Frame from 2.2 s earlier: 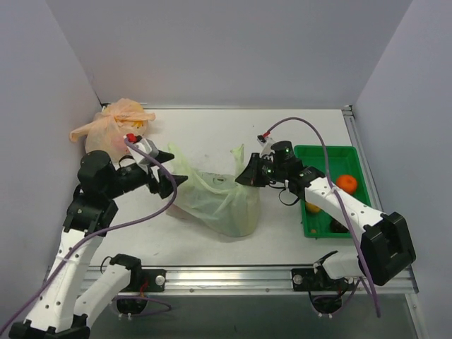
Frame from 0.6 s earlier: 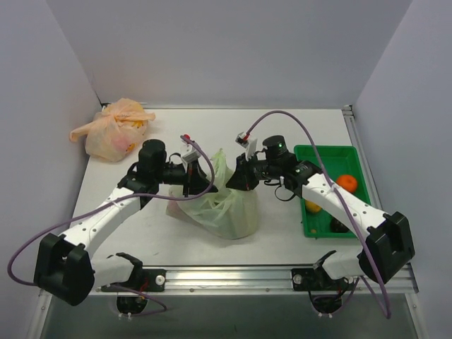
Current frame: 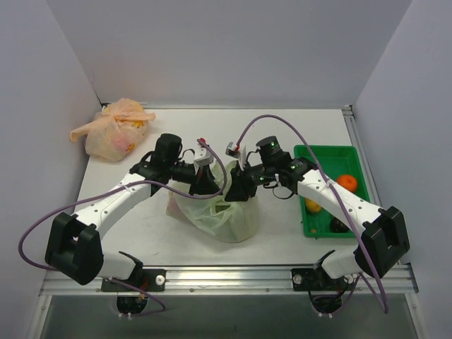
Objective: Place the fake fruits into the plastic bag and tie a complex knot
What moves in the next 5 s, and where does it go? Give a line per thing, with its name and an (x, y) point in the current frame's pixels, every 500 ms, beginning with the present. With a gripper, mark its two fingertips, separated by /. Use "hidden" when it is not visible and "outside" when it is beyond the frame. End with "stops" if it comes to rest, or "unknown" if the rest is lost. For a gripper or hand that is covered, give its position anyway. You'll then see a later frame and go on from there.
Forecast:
left gripper: (221, 192)/(220, 190) (218, 197)/(217, 193) (221, 192)/(219, 190) (226, 182)/(225, 180) (223, 177)/(222, 171) (211, 168)/(208, 154) (215, 174)/(214, 159) (217, 174)/(217, 171) (207, 177)/(206, 174) (209, 196)/(208, 194) (222, 207)/(222, 204)

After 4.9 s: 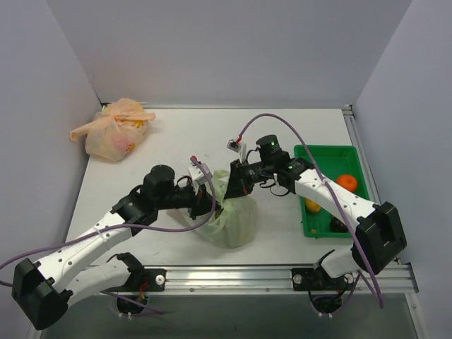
light green plastic bag: (220, 211) (222, 210) (222, 212) (223, 211) (223, 211) (223, 211) (218, 208) (219, 196) (221, 193) (228, 204) (230, 211)
left gripper: (221, 208)/(220, 206) (225, 204)/(225, 201) (220, 209)/(220, 205) (220, 208)/(219, 205) (220, 206)/(219, 203) (220, 201)/(220, 199) (216, 192)/(215, 188) (208, 176)/(207, 172) (202, 168)/(201, 164) (204, 187)/(203, 182) (213, 194)/(213, 188)
right gripper: (224, 198)/(225, 196) (229, 196)/(229, 194) (221, 196)/(222, 194) (221, 196)/(222, 193) (221, 194)/(222, 191) (220, 191)/(220, 189) (211, 183)/(212, 181) (203, 168)/(204, 166) (197, 164)/(198, 162) (198, 185)/(199, 183) (197, 212)/(218, 220)

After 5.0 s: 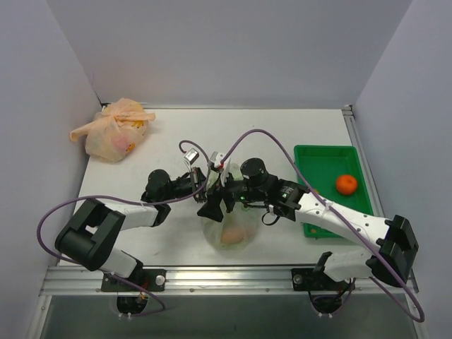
light green plastic bag: (230, 211) (230, 210) (231, 210) (232, 211) (231, 212) (227, 214) (223, 215) (221, 215) (224, 213) stops
left gripper: (214, 194)/(213, 188) (225, 194)/(225, 187) (227, 195)/(227, 187) (227, 197)/(227, 189) (227, 194)/(227, 186) (226, 187)/(225, 179) (227, 184)/(225, 178) (234, 190)/(231, 185) (239, 187)/(236, 182) (233, 187)/(231, 178) (228, 188)/(228, 177)
right gripper: (197, 214)/(220, 222) (234, 206)/(242, 189) (236, 195)/(239, 188) (235, 194)/(237, 190) (228, 196)/(230, 191) (218, 190)/(221, 186) (220, 187)/(223, 184) (243, 193)/(245, 190) (243, 194)/(244, 191) (234, 192)/(237, 185) (236, 191)/(238, 184)

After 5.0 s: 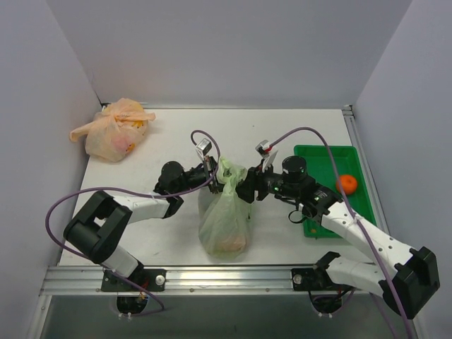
light green plastic bag: (226, 211) (228, 212) (229, 213) (230, 213) (231, 214) (241, 213) (237, 213) (232, 213) stops
left gripper: (228, 188)/(227, 177) (222, 187)/(221, 177) (216, 186)/(214, 177) (219, 183)/(216, 174) (226, 176)/(225, 174) (216, 181)/(215, 179) (205, 182)/(204, 180) (201, 180)/(200, 178) (199, 179)/(198, 177) (198, 181)/(197, 179) (195, 182)/(194, 179)
right gripper: (236, 191)/(238, 184) (241, 191)/(243, 185) (246, 190)/(247, 186) (249, 190)/(250, 188) (247, 193)/(248, 190) (256, 191)/(257, 189) (266, 189)/(267, 187) (266, 198)/(279, 205) (257, 204)/(278, 213) (248, 201)/(269, 209) (246, 191)/(255, 193)

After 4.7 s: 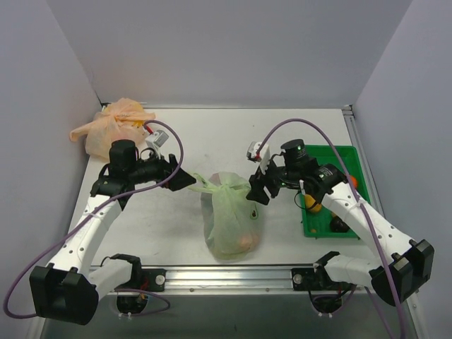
light green plastic bag: (230, 213) (231, 213) (231, 211) (231, 207) (224, 205) (210, 202) (210, 202) (214, 201) (219, 197) stops
left gripper: (196, 182)/(196, 179) (197, 183)/(196, 181) (195, 184)/(194, 182) (185, 183)/(184, 180) (168, 185)/(168, 182) (165, 186)/(164, 183) (173, 184)/(172, 182) (171, 182)/(170, 179) (173, 173)/(171, 169) (170, 157)/(165, 151) (167, 172)/(162, 166)
right gripper: (246, 198)/(266, 205) (246, 188)/(250, 188) (255, 185)/(257, 183) (272, 183)/(272, 181) (295, 189)/(297, 186) (277, 190)/(290, 194) (237, 184)/(256, 194) (236, 182)/(239, 183) (248, 176)/(262, 186) (277, 176)/(293, 189) (286, 188)/(300, 195)

